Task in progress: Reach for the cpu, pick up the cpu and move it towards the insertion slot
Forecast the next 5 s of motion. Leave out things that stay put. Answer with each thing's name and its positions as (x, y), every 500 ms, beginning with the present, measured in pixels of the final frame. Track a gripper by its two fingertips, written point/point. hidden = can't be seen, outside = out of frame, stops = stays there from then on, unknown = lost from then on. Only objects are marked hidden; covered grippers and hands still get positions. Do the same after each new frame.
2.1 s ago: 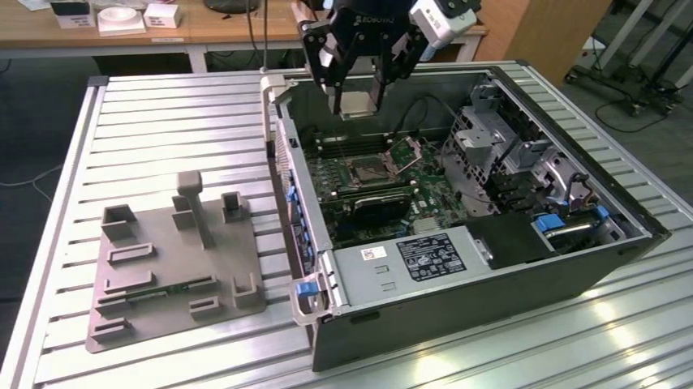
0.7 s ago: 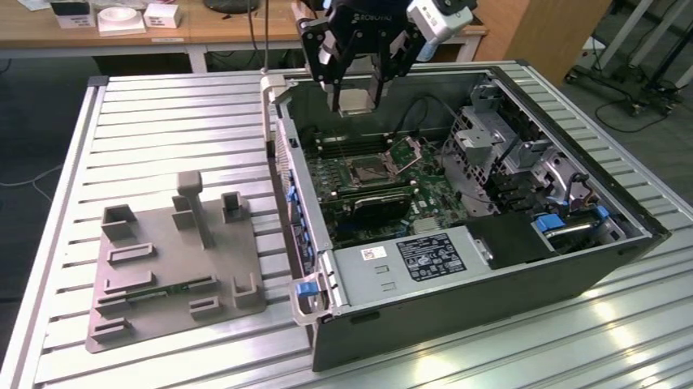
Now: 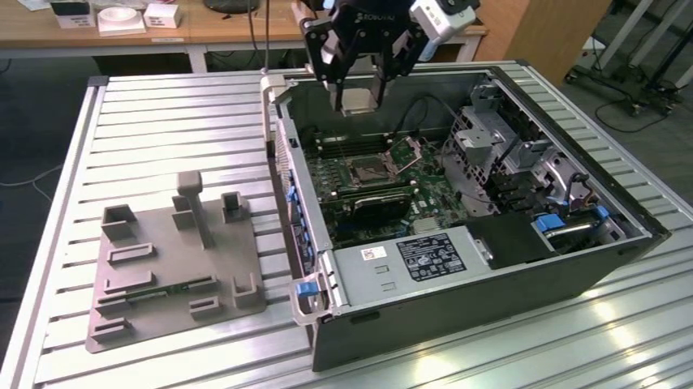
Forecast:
silver square CPU: (357, 100) (360, 98) (362, 97) (363, 95) (363, 95) (364, 95) (367, 94) (376, 93) (382, 92) stops
gripper: (395, 150)/(363, 154) (398, 148)/(366, 153) (399, 145)/(368, 149) (399, 143)/(368, 147) (399, 143)/(368, 147) (399, 143)/(368, 147) (402, 142)/(371, 146) (411, 141)/(381, 145) (417, 138)/(387, 142) stops

